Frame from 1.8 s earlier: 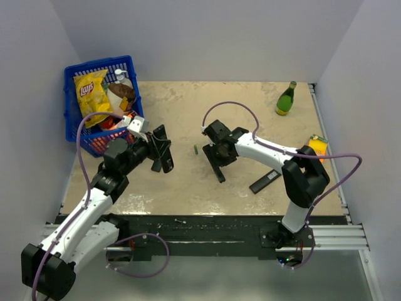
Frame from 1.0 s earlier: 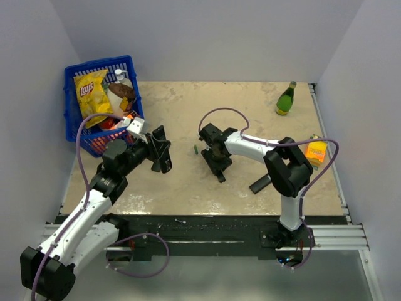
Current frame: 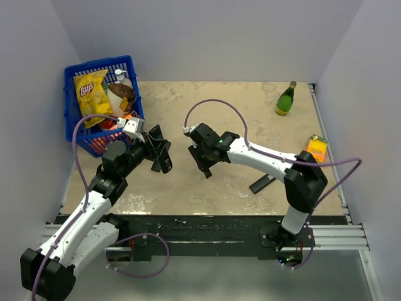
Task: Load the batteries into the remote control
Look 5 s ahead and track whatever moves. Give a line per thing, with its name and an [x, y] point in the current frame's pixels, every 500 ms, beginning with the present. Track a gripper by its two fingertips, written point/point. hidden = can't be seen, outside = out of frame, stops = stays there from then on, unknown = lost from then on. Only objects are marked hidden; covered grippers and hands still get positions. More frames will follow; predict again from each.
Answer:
small black battery cover: [206, 171] [184, 161] [185, 154] [185, 156] [184, 159] stops
robot's right gripper: [200, 167]/[205, 164] [180, 159]/[185, 155] [182, 150]/[187, 146] [182, 152]/[187, 148] [183, 156]/[187, 151] [182, 156]/[187, 152] [182, 156]/[186, 151] [181, 156]/[185, 151] [180, 156]/[184, 151] [179, 158]/[183, 153] [183, 157]/[187, 152]

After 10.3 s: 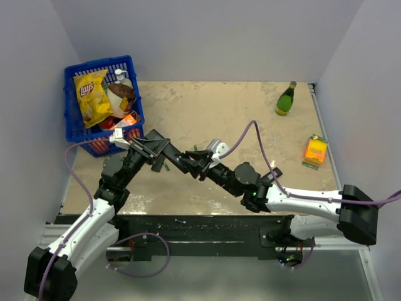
black remote control: [167, 151] [168, 152] [169, 151] [171, 151] [173, 152] [173, 151] [169, 147] [157, 140] [152, 146] stops
small black battery cover: [184, 162] [183, 162] [183, 162] [185, 162] [187, 163] [202, 190] [217, 220] [217, 220] [217, 220] hidden [213, 211]
robot's left gripper: [168, 140]/[169, 139] [169, 140]/[170, 139] [171, 140]/[171, 139] [173, 140]/[173, 139] [175, 140]/[175, 139] [178, 142]/[178, 141] [170, 134]/[172, 133] [158, 131]/[161, 131] [153, 135]/[156, 135] stops
robot's right gripper: [180, 157]/[185, 152] [179, 157]/[183, 152] [179, 157]/[183, 152] [181, 158]/[185, 153] [183, 157]/[186, 153] [189, 150]/[189, 150] [201, 163]/[206, 160] [215, 206]/[226, 201] [213, 219]/[224, 215] [214, 223]/[221, 221] [209, 212]/[214, 210]

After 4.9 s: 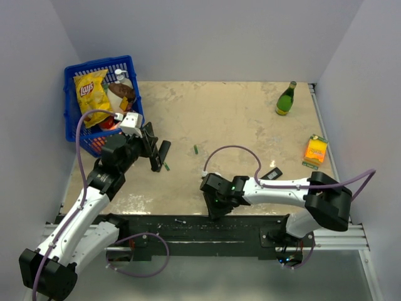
small black battery cover: [213, 215] [217, 177] [219, 174] [219, 174] [219, 174] [218, 174] [217, 174] hidden hidden hidden hidden
robot's right gripper: [211, 217]/[216, 215] [212, 180]/[223, 175] [211, 172]/[222, 167] [211, 173]/[221, 168] [218, 172]/[226, 169] [210, 172]/[215, 170] [211, 170]/[217, 168] [207, 176]/[215, 172] [211, 173]/[215, 171] [214, 171]/[214, 171] [209, 171]/[216, 167]

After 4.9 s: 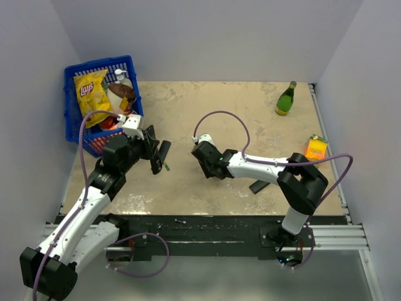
black remote control: [153, 149] [153, 149] [153, 149] [153, 149] [153, 149] [153, 149] [153, 149] [153, 149] [151, 151] [146, 153] [146, 154]
small black battery cover: hidden hidden hidden hidden [188, 163] [185, 164] [197, 169] stops
robot's left gripper: [155, 139]/[158, 140] [155, 140]/[158, 140] [155, 140]/[158, 140] [155, 140]/[158, 140] [154, 139]/[157, 140] [154, 139]/[157, 140] [154, 139]/[157, 140] [154, 139]/[157, 140] [153, 139]/[156, 140] [146, 143]/[149, 143] [147, 144]/[149, 144]
robot's right gripper: [209, 170]/[216, 167] [207, 174]/[213, 171] [211, 172]/[216, 171] [215, 172]/[215, 172] [186, 162]/[186, 162] [185, 165]/[185, 165] [197, 179]/[197, 179] [201, 170]/[208, 175] [199, 152]/[211, 151] [198, 166]/[209, 163] [191, 173]/[201, 167]

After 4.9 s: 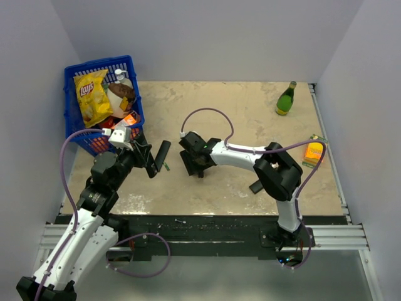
black remote control: [146, 154] [146, 154] [146, 154] [147, 154] [147, 155] [147, 155] [147, 155] [136, 154] [129, 154] [131, 155] [151, 164]
small black battery cover: [200, 171] [197, 174] [197, 175] [197, 175] [197, 175] [197, 176] hidden hidden [209, 177] hidden [212, 179]
robot's left gripper: [147, 143]/[149, 144] [147, 144]/[150, 144] [147, 144]/[150, 144] [148, 144]/[151, 144] [148, 144]/[151, 145] [149, 144]/[151, 145] [149, 144]/[151, 145] [139, 143]/[142, 143] [125, 143]/[128, 143] [128, 143]/[131, 143] [149, 150]/[152, 150]
robot's right gripper: [191, 172]/[202, 167] [189, 177]/[199, 170] [195, 162]/[204, 158] [194, 170]/[202, 165] [191, 174]/[199, 170] [191, 176]/[197, 172] [197, 176]/[198, 174] [210, 174]/[211, 173] [209, 183]/[211, 179] [199, 185]/[213, 169] [204, 178]/[216, 166]

